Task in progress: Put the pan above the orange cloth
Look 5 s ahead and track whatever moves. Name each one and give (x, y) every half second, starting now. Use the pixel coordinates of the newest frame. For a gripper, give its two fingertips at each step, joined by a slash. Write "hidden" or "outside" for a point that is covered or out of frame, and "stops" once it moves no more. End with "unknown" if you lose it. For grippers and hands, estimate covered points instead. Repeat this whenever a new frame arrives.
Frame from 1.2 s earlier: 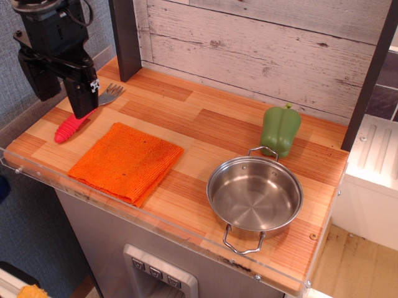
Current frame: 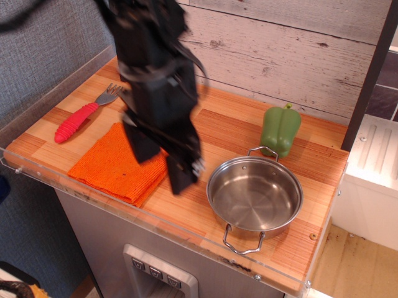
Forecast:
steel pan: (254, 199) (254, 199) (254, 199) (254, 199) (252, 197) (241, 195) (219, 147) (195, 95) (185, 96) (181, 101) (180, 102)
black robot gripper: (146, 160)/(181, 191) (192, 174)/(228, 204) (197, 174)/(237, 198) (189, 172)/(230, 191) (198, 180)/(218, 189) (195, 179)/(204, 183) (174, 130)/(182, 134) (154, 84)/(161, 87) (149, 87)/(156, 89) (138, 88)/(159, 93) (114, 61)/(148, 74)

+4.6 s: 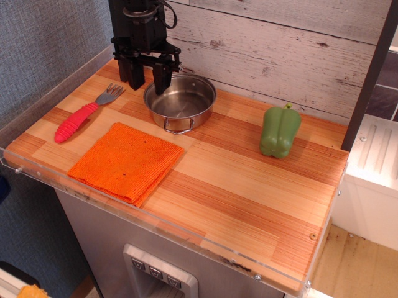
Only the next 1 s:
black robot gripper: (136, 89)/(160, 94) (110, 63)/(144, 76) (90, 72)/(125, 87)

